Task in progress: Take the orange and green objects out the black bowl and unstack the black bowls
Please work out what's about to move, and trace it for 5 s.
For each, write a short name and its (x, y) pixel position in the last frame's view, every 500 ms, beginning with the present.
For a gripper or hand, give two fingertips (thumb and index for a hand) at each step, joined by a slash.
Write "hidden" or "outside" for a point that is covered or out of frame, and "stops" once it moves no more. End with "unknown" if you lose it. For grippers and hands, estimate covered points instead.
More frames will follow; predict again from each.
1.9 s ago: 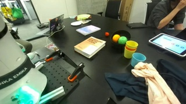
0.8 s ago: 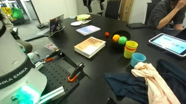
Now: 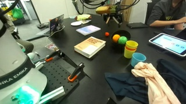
gripper: (119, 27)/(109, 26) (122, 33)/(113, 32) (119, 35)/(111, 34) (119, 36)/(111, 35) (122, 34)/(113, 33) (122, 36)/(114, 34) (119, 37)/(111, 36) (118, 38)/(109, 37) (119, 37)/(110, 37) (122, 35)/(113, 34) (124, 36)/(115, 35)

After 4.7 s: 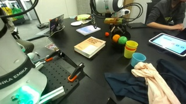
orange ball: (116, 38) (117, 38) (117, 38) (116, 38) (115, 38) (115, 38) (115, 37) (109, 36) (104, 34) (100, 34) (101, 36)
green ball: (123, 40) (123, 40) (123, 40) (123, 40) (121, 40) (121, 38) (121, 38) (119, 39) (117, 39) stops
gripper: (122, 35)/(113, 34) (125, 37)/(115, 36) (122, 36)/(113, 35) (121, 37)/(112, 36) (120, 37)/(111, 36) (115, 39)/(111, 38) (116, 37)/(111, 36) (113, 28)/(108, 27) (102, 28)/(98, 27) (102, 34)/(97, 33) (112, 34)/(104, 33)

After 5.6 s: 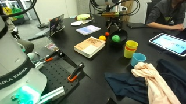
green ball: (116, 39) (116, 39) (117, 39) (118, 39) (118, 39) (118, 38) (113, 34) (105, 27) (101, 32) (103, 34) (105, 35)
human hand on the left: outside outside outside outside outside outside outside (23, 30)/(28, 33) (28, 34)/(33, 36) (22, 33)/(26, 36) (17, 33)/(22, 36)
gripper: (118, 33)/(109, 32) (118, 37)/(109, 36) (119, 39)/(111, 38) (121, 38)/(113, 37) (122, 39)/(113, 38) (121, 39)/(114, 38) (119, 33)/(112, 33) (108, 26)/(101, 26) (104, 31)/(98, 31) (105, 33)/(98, 33) (112, 30)/(104, 29)

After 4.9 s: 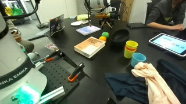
black bowl: (120, 36) (120, 36) (120, 36) (120, 36) (120, 36) (120, 36) (124, 36) (125, 35) (124, 31) (120, 24) (114, 25)
human hand on the left: (16, 33)/(21, 36) (20, 36)/(25, 40) (21, 35)/(27, 39) (23, 36)/(29, 40) (24, 36)/(30, 41) (22, 34)/(28, 38) (21, 37)/(27, 41) (16, 32)/(21, 36) (10, 30)/(14, 33) outside outside
gripper: (111, 30)/(103, 29) (119, 31)/(111, 31) (118, 33)/(112, 32) (119, 31)/(115, 30) (120, 32)/(116, 31) (122, 32)/(119, 32) (122, 30)/(122, 30) (122, 32)/(122, 32) (119, 27)/(119, 27) (115, 19)/(115, 19) (110, 20)/(109, 20)

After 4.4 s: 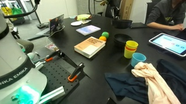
black bowl: (121, 24) (115, 23) (110, 32) (108, 43) (108, 47) (108, 51) (108, 52) (107, 53) stops
gripper: (117, 21)/(116, 21) (111, 19)/(110, 19) (105, 28)/(105, 28) (103, 37)/(103, 37) (106, 40)/(106, 40) (103, 43)/(103, 43) (101, 47)/(101, 47) (103, 48)/(99, 46) (110, 38)/(103, 36) (115, 32)/(106, 30) (117, 38)/(108, 36)

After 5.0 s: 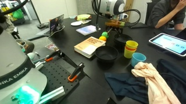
black bowl: (123, 40) (123, 40) (123, 39) (122, 39) (122, 35) (120, 32) (116, 30) (110, 25) (100, 28) (96, 35) (94, 39)
black bowl: (123, 42) (123, 42) (122, 41) (122, 41) (119, 40) (118, 40) (118, 41) stops
gripper: (117, 38)/(108, 36) (118, 38)/(110, 37) (116, 38)/(114, 38) (114, 37)/(114, 37) (114, 32)/(114, 32) (110, 33)/(110, 33) (108, 30)/(107, 30) (102, 22)/(101, 22) (90, 24)/(90, 24) (88, 32)/(88, 32) (86, 37)/(86, 37)

